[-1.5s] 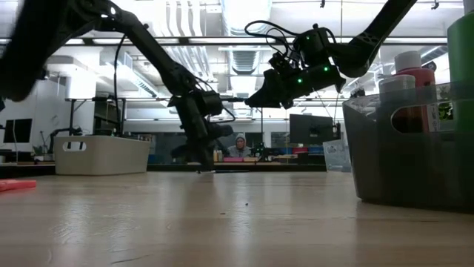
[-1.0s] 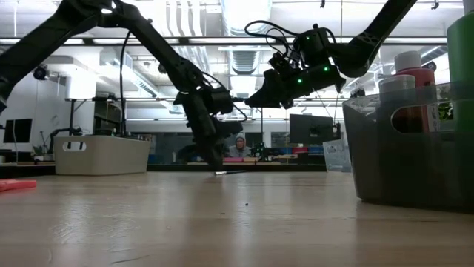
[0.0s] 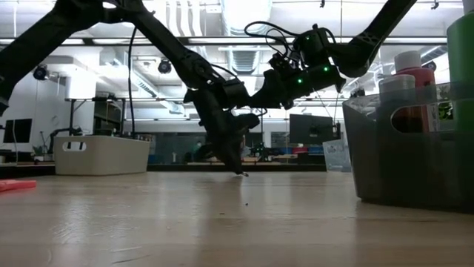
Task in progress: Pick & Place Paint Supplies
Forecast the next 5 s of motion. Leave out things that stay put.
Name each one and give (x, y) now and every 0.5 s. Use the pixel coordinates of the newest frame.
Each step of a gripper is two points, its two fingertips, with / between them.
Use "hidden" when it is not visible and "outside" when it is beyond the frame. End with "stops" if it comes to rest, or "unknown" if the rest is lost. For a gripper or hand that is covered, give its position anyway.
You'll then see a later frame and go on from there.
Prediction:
robot's left gripper: (241, 171)/(241, 171) (222, 102)/(222, 102) (177, 67)/(177, 67) (152, 69)/(152, 69) (136, 84)/(136, 84) (131, 86)/(131, 86) (129, 80)/(129, 80) (131, 97)/(131, 97) stops
robot's right gripper: (246, 102)/(250, 104) (247, 105)/(250, 107) (247, 107)/(251, 109) (247, 107)/(251, 109) (247, 107)/(251, 109) (247, 107)/(251, 109) (248, 107)/(251, 109) (246, 105)/(250, 109) (244, 103)/(248, 107) (248, 115)/(255, 119) (257, 131)/(266, 136)

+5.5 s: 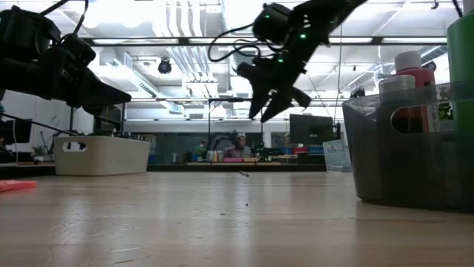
thin black paintbrush: (244, 174) (244, 174) (244, 174) (244, 174) (242, 174) (235, 173) (234, 171) (234, 156) (237, 125) (292, 99) (350, 96)
robot's right gripper: (252, 118)/(262, 121) (239, 141)/(250, 140) (242, 161)/(253, 157) (242, 170)/(254, 166) (244, 174)/(253, 172) (249, 175)/(250, 175) (250, 175)/(250, 175) (244, 160)/(244, 160) (251, 126)/(251, 126) (303, 101)/(303, 101) (368, 95)/(368, 95)

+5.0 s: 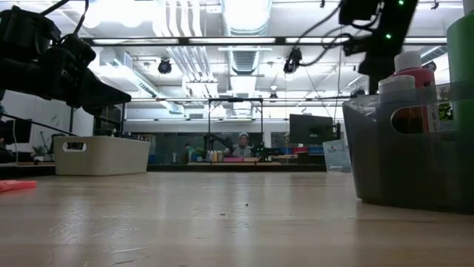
robot's right gripper: (368, 95)/(368, 95) (392, 118)/(392, 118) (385, 128)/(385, 128) (381, 132)/(381, 132) (381, 132)/(381, 132) (380, 134)/(379, 131) (373, 129)/(373, 126) (335, 90)/(337, 90) (310, 44)/(311, 47) (336, 40)/(336, 43) (367, 36)/(364, 39)

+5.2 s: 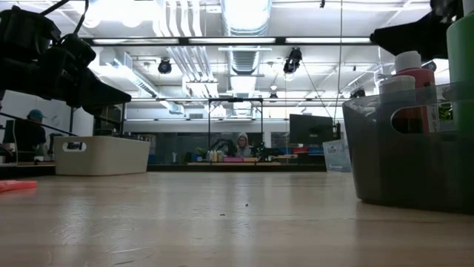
robot's left gripper: (131, 99)/(131, 99) (131, 100)/(131, 100) (131, 100)/(131, 100) (131, 100)/(131, 100) (132, 101)/(132, 101) (132, 102)/(132, 102) (117, 90)/(117, 88) (77, 106)/(88, 102) (34, 113)/(70, 106) (15, 135)/(64, 133) (19, 164)/(70, 165)
robot's right gripper: (373, 34)/(369, 37) (371, 45)/(367, 47) (370, 69)/(367, 71) stops

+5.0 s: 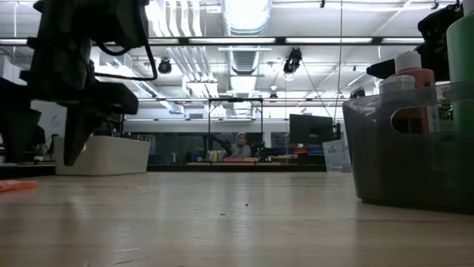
red plastic tool: (15, 185) (15, 185) (9, 185) (9, 185) (6, 185) (6, 185) (8, 185) (14, 179) (40, 144) (66, 123) (91, 111)
robot's left gripper: (19, 164)/(70, 165) (38, 171)/(83, 168) (29, 182)/(78, 169) (10, 175)/(63, 168) (2, 192)/(58, 187) (7, 192)/(43, 190) (19, 191)/(25, 191) (24, 189)/(26, 189) (61, 158)/(62, 158) (87, 98)/(88, 98) (111, 95)/(112, 95)

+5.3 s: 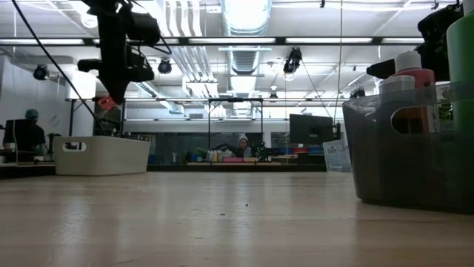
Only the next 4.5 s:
red plastic tool: (107, 103) (107, 117) hidden hidden hidden hidden hidden hidden hidden hidden
robot's left gripper: (119, 103)/(119, 104) (116, 129)/(116, 130) (118, 150)/(120, 151) (117, 144)/(123, 147) (109, 110)/(116, 111) (83, 93)/(92, 93) (31, 101)/(44, 101) outside outside outside

